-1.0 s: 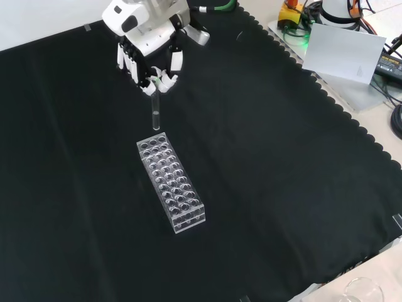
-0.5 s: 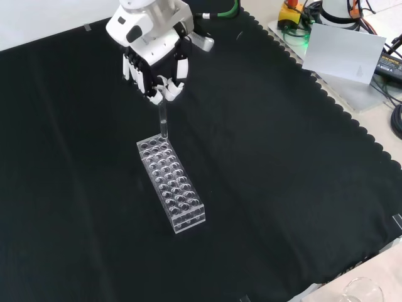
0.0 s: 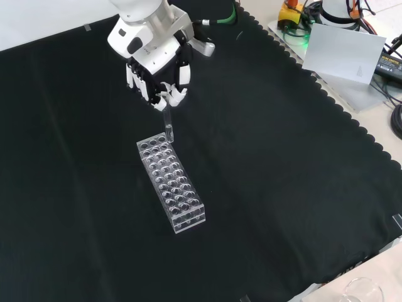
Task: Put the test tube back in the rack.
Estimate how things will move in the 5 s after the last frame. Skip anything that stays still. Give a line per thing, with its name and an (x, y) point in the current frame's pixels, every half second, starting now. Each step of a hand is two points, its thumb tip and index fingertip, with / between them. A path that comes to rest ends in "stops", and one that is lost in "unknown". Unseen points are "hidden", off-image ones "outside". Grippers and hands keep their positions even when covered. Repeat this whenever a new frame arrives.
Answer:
clear test tube: (168, 119) (171, 126) (171, 128) (164, 132) (162, 133) (162, 133) (163, 130) (165, 130) (168, 132) stops
white five-fingered robot hand: (171, 102)/(163, 107) (173, 110)/(165, 116) (173, 113)/(166, 118) (167, 117)/(158, 122) (164, 118)/(156, 124) (165, 119)/(157, 124) (166, 117)/(159, 122) (169, 117)/(161, 122) (172, 118)/(163, 123) stops

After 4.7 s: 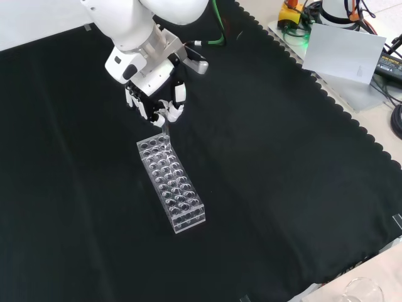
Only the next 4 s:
clear test tube: (166, 132) (167, 135) (168, 137) (169, 140) (169, 143) (169, 147) (169, 152) stops
white five-fingered robot hand: (170, 118)/(161, 123) (171, 121)/(163, 126) (172, 124)/(164, 129) (173, 126)/(165, 131) (172, 129)/(165, 135) (172, 134)/(165, 139) (175, 139)/(162, 147) (178, 138)/(153, 149) (173, 125)/(136, 138)

